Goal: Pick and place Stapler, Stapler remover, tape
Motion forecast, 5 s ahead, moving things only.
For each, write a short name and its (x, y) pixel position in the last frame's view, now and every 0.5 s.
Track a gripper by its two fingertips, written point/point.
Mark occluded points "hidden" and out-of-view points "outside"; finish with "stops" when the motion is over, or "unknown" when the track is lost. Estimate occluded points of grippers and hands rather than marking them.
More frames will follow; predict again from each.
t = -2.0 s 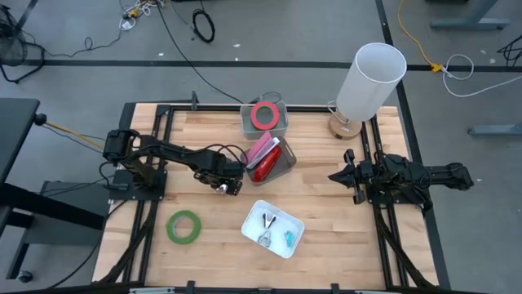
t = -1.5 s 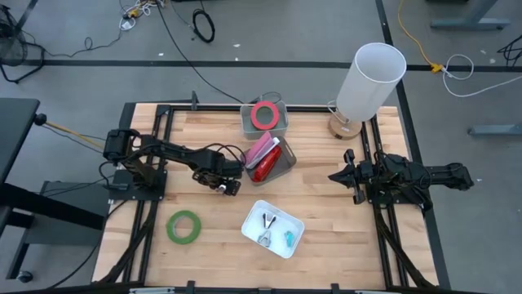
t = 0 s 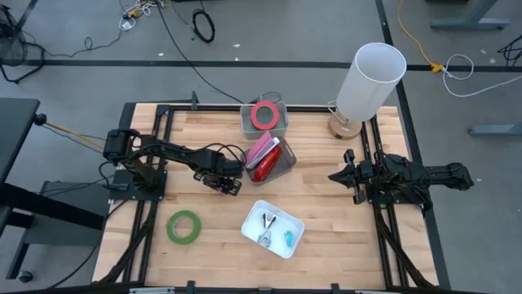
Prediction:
lavender staple remover: hidden hidden hidden hidden hidden hidden hidden (252, 179) (258, 192) (264, 209) (270, 222)
robot's left gripper: (219, 187)/(227, 191) (219, 187)/(227, 191) (219, 188)/(227, 191) (219, 188)/(226, 191) (220, 189)/(225, 191) (223, 189)/(228, 191) (232, 185)/(237, 188) (244, 181)/(248, 185) (253, 191)/(254, 197) (261, 208)/(259, 214) (266, 221)/(264, 228)

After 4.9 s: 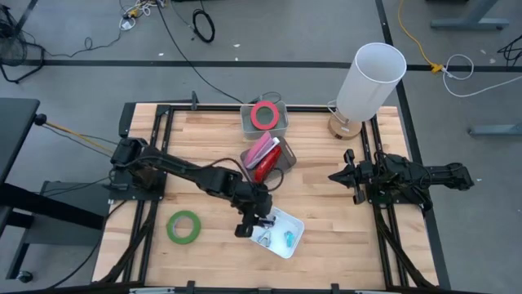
lavender staple remover: (269, 220) (272, 226) (270, 226) (268, 226) (266, 226) (264, 228) stops
robot's left gripper: (265, 220)/(263, 226) (273, 227)/(271, 234) (279, 229)/(277, 235) (280, 226)/(275, 238) (280, 222)/(275, 236) (262, 204)/(260, 217) (236, 193)/(236, 206) (213, 187)/(213, 201) (206, 196)/(208, 210) (199, 214)/(200, 227) (181, 231)/(184, 244)

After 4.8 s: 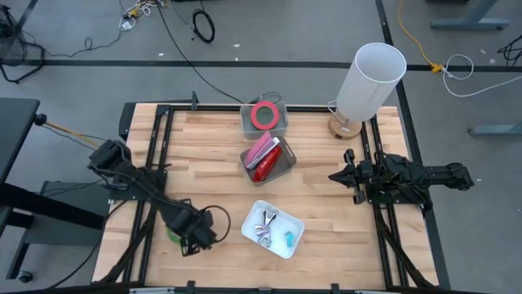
green tape roll: (184, 227) (184, 227) (184, 227) (184, 227) (184, 227) (184, 227) (183, 227) (183, 227) (184, 225) (195, 212) (212, 191)
robot's left gripper: (187, 225)/(189, 239) (177, 232)/(179, 245) (179, 235)/(181, 249) (181, 240)/(182, 254) (185, 236)/(187, 250) (184, 235)/(185, 248) (185, 239)/(185, 245) (184, 241)/(184, 246) (185, 242)/(185, 246) (195, 231)/(195, 236) (214, 211)/(215, 215)

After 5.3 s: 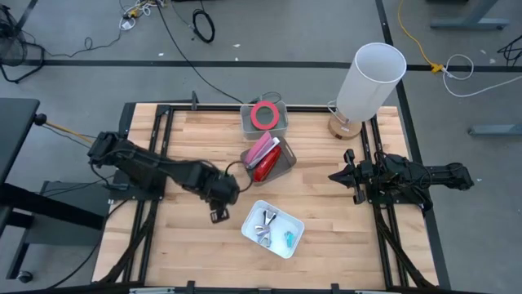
green tape roll: (220, 180) hidden (237, 133) (246, 117) (251, 109) (252, 108) (253, 107) (251, 105) (251, 105) (252, 108) (252, 111)
robot's left gripper: (222, 198)/(223, 203) (230, 171)/(232, 175) (235, 149)/(237, 153) (248, 125)/(250, 130) (252, 115)/(254, 118) (257, 114)/(259, 116) (257, 111)/(259, 113) (255, 108)/(257, 110) (256, 109)/(258, 111) (256, 113)/(258, 115) (256, 115)/(258, 118)

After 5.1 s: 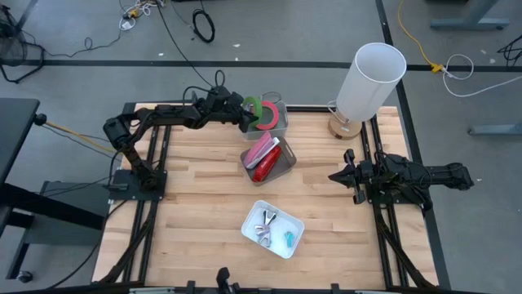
robot's left gripper: (256, 116)/(258, 118) (258, 118)/(260, 120) (256, 117)/(259, 120) (259, 115)/(263, 118) (255, 120)/(260, 123) (252, 119)/(257, 121) (249, 107)/(254, 110) (249, 106)/(251, 108) (248, 115)/(250, 116) (246, 117)/(247, 118) (242, 117)/(243, 118)

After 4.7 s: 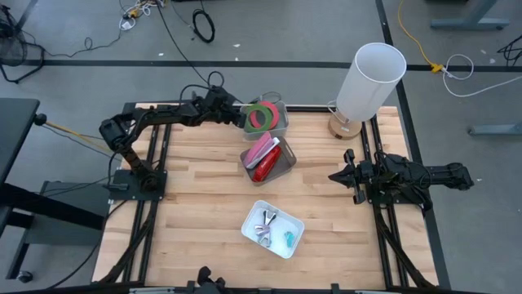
robot's left gripper: (244, 116)/(246, 117) (242, 117)/(244, 117) (247, 103)/(249, 104) (250, 99)/(251, 100) (255, 103)/(257, 105) (264, 100)/(266, 102) (269, 101)/(270, 103) (264, 112)/(265, 114) (258, 132)/(259, 132) (250, 155)/(250, 156) (240, 172)/(240, 172)

